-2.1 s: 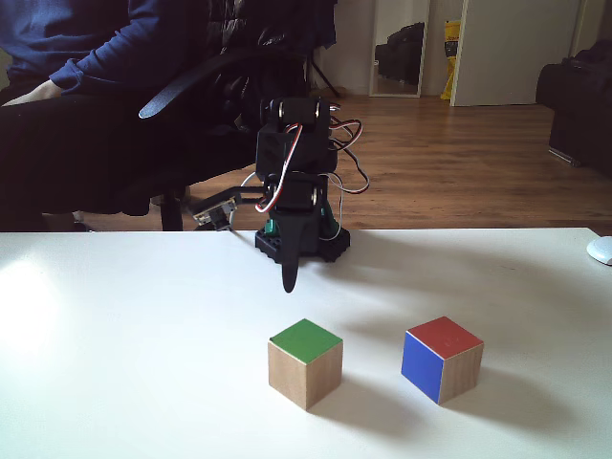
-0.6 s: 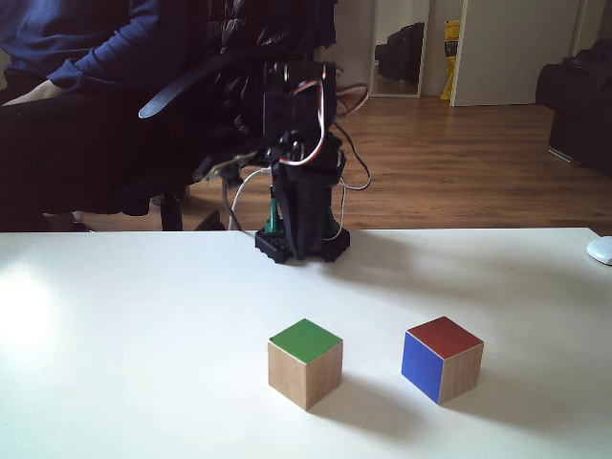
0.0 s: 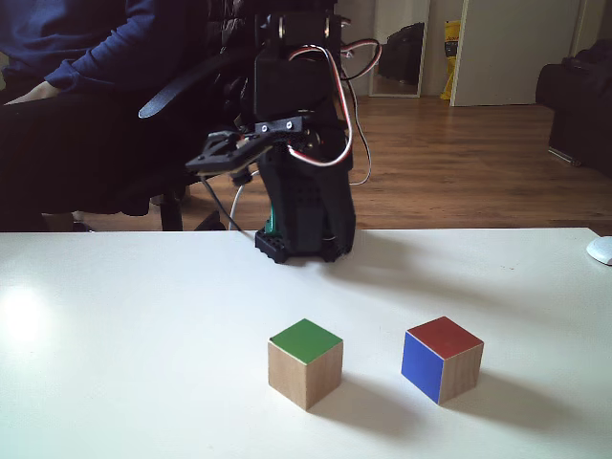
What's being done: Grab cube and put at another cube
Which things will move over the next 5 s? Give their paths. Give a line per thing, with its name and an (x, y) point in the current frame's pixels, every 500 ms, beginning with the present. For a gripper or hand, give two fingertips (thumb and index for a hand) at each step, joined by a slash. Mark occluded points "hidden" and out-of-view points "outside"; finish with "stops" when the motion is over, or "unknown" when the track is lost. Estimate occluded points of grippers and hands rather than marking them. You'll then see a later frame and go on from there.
green-topped wooden cube: (305, 362) (305, 362) (305, 362) (305, 362) (305, 362) (305, 362) (318, 349) (350, 317) (382, 284) (419, 258) (435, 273)
gripper: (296, 255)/(337, 261) (280, 273)/(332, 294) (268, 310)/(318, 338) (282, 321)/(333, 354) (290, 331)/(342, 367) (290, 350)/(341, 388) (290, 361)/(327, 388) (293, 355)/(325, 380) (348, 287)/(385, 303) (404, 254)/(445, 265) (422, 269)/(466, 283)

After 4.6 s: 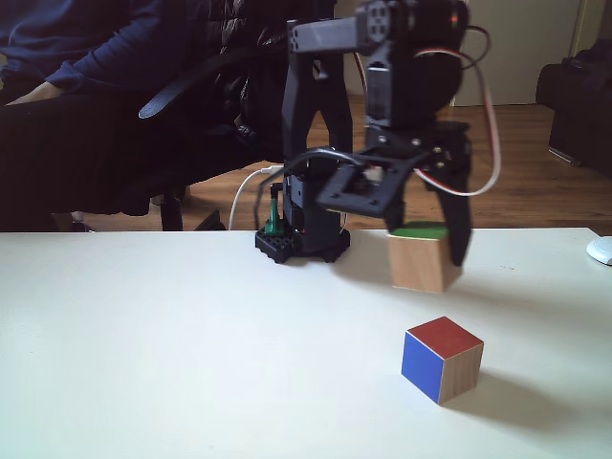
green-topped wooden cube: (425, 255) (437, 276) (450, 296) (453, 302) (454, 305) (449, 306) (443, 309) stops
human hand: (11, 102)/(5, 108) (11, 102)/(5, 108) (11, 102)/(6, 108) (11, 102)/(6, 108) (11, 102)/(6, 108) (12, 102)/(6, 108) (12, 102)/(6, 108) (12, 102)/(6, 108) (11, 102)/(5, 108) (7, 99)/(3, 106) (0, 93)/(0, 103)
gripper: (409, 254)/(451, 266) (424, 271)/(468, 286) (432, 291)/(475, 309) (437, 297)/(481, 316) (436, 297)/(480, 316) (427, 298)/(470, 319) (425, 299)/(471, 321) (428, 288)/(489, 318) (410, 148)/(458, 130) (300, 158)/(302, 142) (304, 279)/(304, 279)

